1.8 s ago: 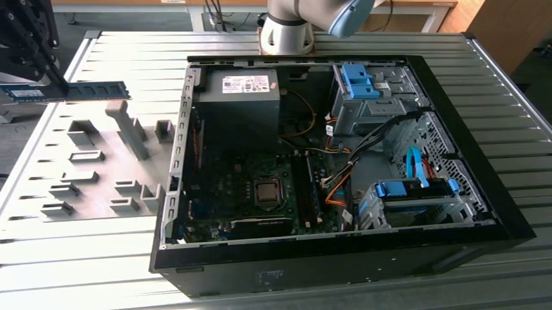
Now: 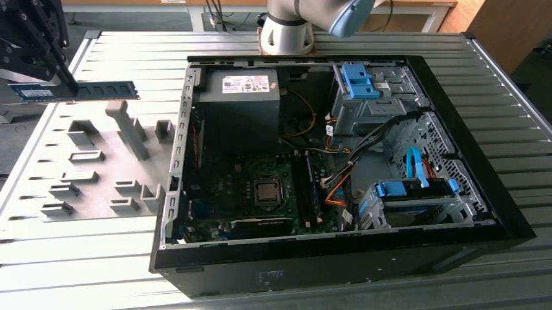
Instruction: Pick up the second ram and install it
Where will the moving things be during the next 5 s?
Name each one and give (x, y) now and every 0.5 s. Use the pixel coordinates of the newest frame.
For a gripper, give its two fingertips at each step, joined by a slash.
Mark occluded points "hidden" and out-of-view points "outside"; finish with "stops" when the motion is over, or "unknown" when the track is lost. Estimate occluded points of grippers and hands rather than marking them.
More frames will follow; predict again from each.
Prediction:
blue RAM stick: (75, 91) (77, 91) (80, 91) (82, 91) (84, 91) (87, 91) (92, 91) (98, 90) (107, 90) (117, 90) (126, 90)
gripper: (72, 92)/(71, 94) (74, 92)/(73, 94) (75, 92)/(74, 94) (76, 92)/(75, 94) (80, 92)/(79, 94) (84, 92)/(83, 94) (87, 92)/(87, 94) (93, 92)/(92, 94) (102, 92)/(101, 94) (112, 92)/(112, 94) (122, 92)/(121, 94)

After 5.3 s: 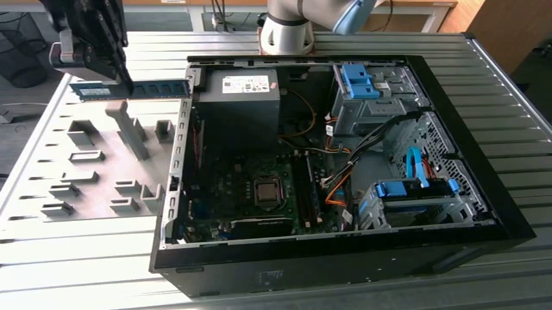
blue RAM stick: (132, 90) (140, 90) (148, 90) (156, 90) (164, 90) (172, 89) (180, 89) (185, 89) (189, 89) (194, 89) (201, 89)
gripper: (127, 92)/(126, 94) (135, 92)/(135, 94) (143, 91)/(142, 94) (150, 91)/(150, 94) (159, 91)/(158, 94) (168, 91)/(168, 93) (175, 91)/(174, 93) (179, 91)/(179, 93) (182, 91)/(182, 93) (186, 91)/(186, 93) (194, 91)/(194, 93)

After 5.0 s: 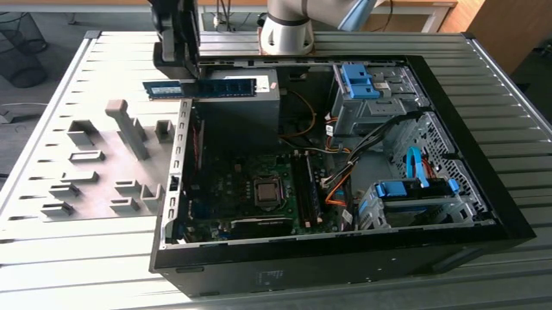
blue RAM stick: (201, 89) (215, 89) (231, 89) (249, 89) (267, 89) (285, 89) (297, 89) (301, 89) (305, 89) (309, 89) (310, 89)
gripper: (194, 91)/(194, 93) (207, 91)/(207, 93) (224, 91)/(224, 93) (242, 91)/(242, 93) (260, 91)/(260, 94) (277, 92)/(278, 94) (294, 92)/(295, 94) (299, 92)/(300, 94) stops

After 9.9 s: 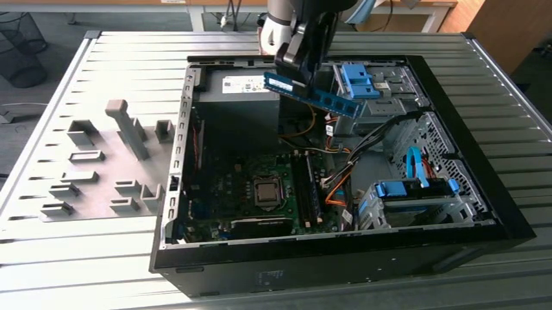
blue RAM stick: (311, 95) (311, 96) (311, 97) (311, 99) (310, 101) (310, 102) (310, 102) (309, 103) stops

